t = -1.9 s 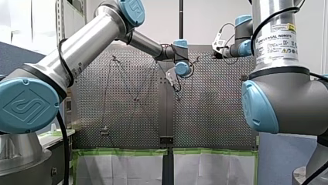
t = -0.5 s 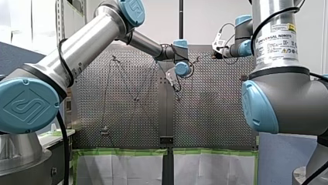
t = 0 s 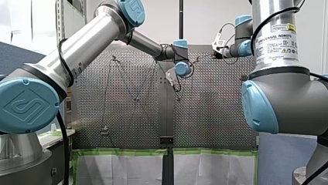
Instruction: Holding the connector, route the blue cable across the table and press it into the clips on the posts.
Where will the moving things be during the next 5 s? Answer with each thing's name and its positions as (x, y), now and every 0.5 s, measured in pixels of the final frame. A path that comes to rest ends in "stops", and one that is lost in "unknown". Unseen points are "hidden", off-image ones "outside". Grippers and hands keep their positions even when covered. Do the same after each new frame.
robot's left gripper: (187, 68) (187, 68) (187, 68) (187, 68) (187, 68) (187, 68) (187, 68) (187, 68) (187, 68) (187, 68) (195, 68)

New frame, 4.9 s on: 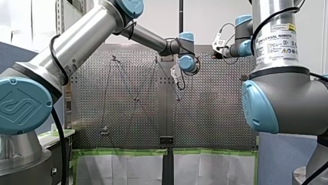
robot's left gripper: (195, 67) (195, 68) (190, 59) (182, 49) (178, 39) (178, 48) (175, 58) (166, 74) (161, 91) (155, 97) (154, 98)

